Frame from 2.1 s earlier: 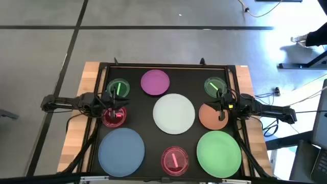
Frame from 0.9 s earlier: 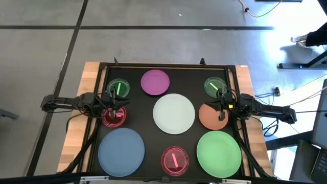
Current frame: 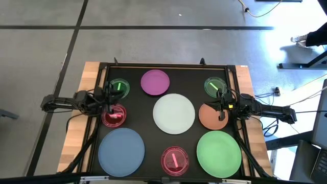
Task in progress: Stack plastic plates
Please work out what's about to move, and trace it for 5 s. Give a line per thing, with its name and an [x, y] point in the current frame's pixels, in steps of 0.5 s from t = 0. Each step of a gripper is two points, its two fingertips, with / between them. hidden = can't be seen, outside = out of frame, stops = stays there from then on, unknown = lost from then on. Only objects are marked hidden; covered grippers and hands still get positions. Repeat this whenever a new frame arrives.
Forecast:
large light green plate: [219, 154] [219, 154] [219, 154] [219, 154] [219, 154] [219, 154] [219, 154] [214, 159] [211, 157] [198, 144] [183, 120]
left gripper: [124, 91]/[124, 95] [123, 88]/[123, 92] [132, 94]/[132, 98] [141, 98]/[141, 102] [148, 102]/[148, 106] stops
right gripper: [204, 102]/[204, 104] [205, 101]/[205, 103] [202, 100]/[202, 102] [199, 110]/[200, 113] [197, 120]/[198, 125] [200, 129]/[202, 134] [204, 135]/[206, 139] [205, 137]/[206, 140] [203, 135]/[204, 137] [195, 120]/[196, 122] [186, 98]/[186, 100]

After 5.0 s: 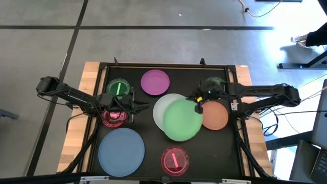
large light green plate: [183, 120] [188, 128] [197, 139] [204, 147] stops
large blue plate: [121, 152] [121, 152] [121, 152] [121, 152] [121, 152] [121, 152] [121, 152] [121, 152] [121, 152] [120, 152] [122, 146]
left gripper: [150, 103]/[150, 107] [150, 103]/[150, 106] [150, 103]/[150, 107] [151, 105]/[151, 108] [150, 114]/[150, 117] [149, 117]/[149, 120] [149, 114]/[149, 118] [146, 110]/[146, 114] stops
right gripper: [186, 98]/[186, 100] [189, 105]/[189, 107] [196, 116]/[196, 118] [201, 124]/[202, 127] [190, 123]/[192, 127] [172, 126]/[173, 131] [152, 132]/[154, 139] [148, 134]/[150, 142] [143, 140]/[146, 148] [141, 143]/[143, 147] [140, 143]/[141, 145]

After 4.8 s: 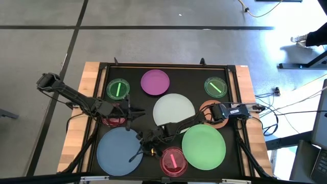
large light green plate: [204, 147] [204, 147] [204, 147] [204, 147] [204, 147] [204, 147] [204, 147] [204, 147] [204, 146] [199, 149] [194, 146]
large blue plate: [120, 152] [126, 137] [131, 131] [147, 125] [164, 118] [174, 112] [174, 109] stops
translucent red plate: [173, 162] [173, 162] [173, 162] [173, 162] [173, 162] [173, 162] [173, 162] [173, 162] [173, 162] [164, 160] [157, 159]
left gripper: [146, 110]/[146, 113] [147, 111]/[147, 114] [146, 113]/[146, 117] [142, 99]/[142, 102] [142, 101]/[143, 104] stops
right gripper: [140, 145]/[141, 147] [140, 141]/[141, 143] [143, 139]/[144, 141] [153, 137]/[154, 140] [168, 133]/[169, 135] [177, 130]/[178, 132] [179, 126]/[180, 130] [188, 124]/[190, 129] [195, 125]/[197, 129] [194, 127]/[195, 130] [192, 123]/[193, 125]

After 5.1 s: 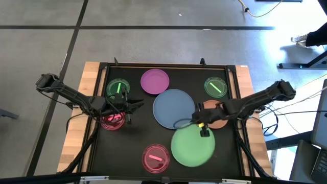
large light green plate: [193, 145] [181, 121] [177, 114] [175, 110] stops
left gripper: [144, 100]/[145, 103] [144, 100]/[145, 103] [144, 100]/[145, 103] [144, 100]/[145, 103] [145, 99]/[146, 103] [146, 99]/[147, 102] [151, 95]/[152, 99] [148, 93]/[151, 98] [148, 90]/[151, 96] stops
right gripper: [191, 122]/[192, 124] [184, 100]/[184, 102] [181, 94]/[182, 96] [180, 94]/[181, 96] [182, 102]/[183, 105] [184, 109]/[185, 114] [180, 112]/[180, 118] [178, 115]/[179, 121] stops

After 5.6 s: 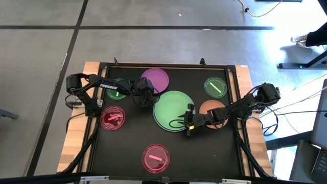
small purple plate: [155, 81] [155, 81] [153, 80] [155, 83] [161, 92] [168, 102] [171, 108] [172, 110] stops
left gripper: [147, 89]/[149, 93] [147, 90]/[148, 92] [147, 90]/[148, 91] [149, 93]/[150, 94] [155, 102]/[156, 104] [161, 112]/[162, 114] [165, 118]/[166, 120] [166, 120]/[166, 122] [165, 120]/[165, 125] stops
right gripper: [178, 117]/[178, 122] [178, 117]/[178, 122] [178, 117]/[178, 122] [179, 117]/[179, 122] [182, 117]/[182, 123] [185, 117]/[185, 123] [188, 119]/[188, 126] [189, 119]/[189, 125] [192, 119]/[192, 126] [199, 121]/[200, 127] [203, 121]/[204, 126]

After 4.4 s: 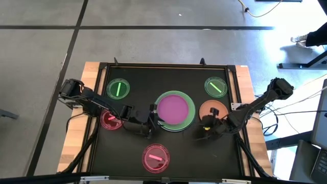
small orange plate: [214, 114] [214, 114] [214, 113] [213, 109] [209, 106] [198, 104] [181, 107] [178, 108] stops
left gripper: [164, 121]/[163, 126] [164, 121]/[163, 126] [164, 121]/[163, 126] [164, 121]/[163, 126] [164, 121]/[163, 126] [164, 121]/[163, 126] [163, 121]/[161, 126] [158, 121]/[157, 125] [151, 118]/[151, 123] [144, 115]/[144, 120] [137, 114]/[136, 121]
right gripper: [198, 121]/[198, 127] [203, 121]/[204, 126] [205, 121]/[206, 124] [205, 120]/[206, 122] [204, 117]/[205, 119] [196, 116]/[197, 118] [183, 122]/[184, 124] [178, 122]/[179, 124] [175, 124]/[176, 127] [173, 128]/[175, 133] [172, 131]/[174, 136]

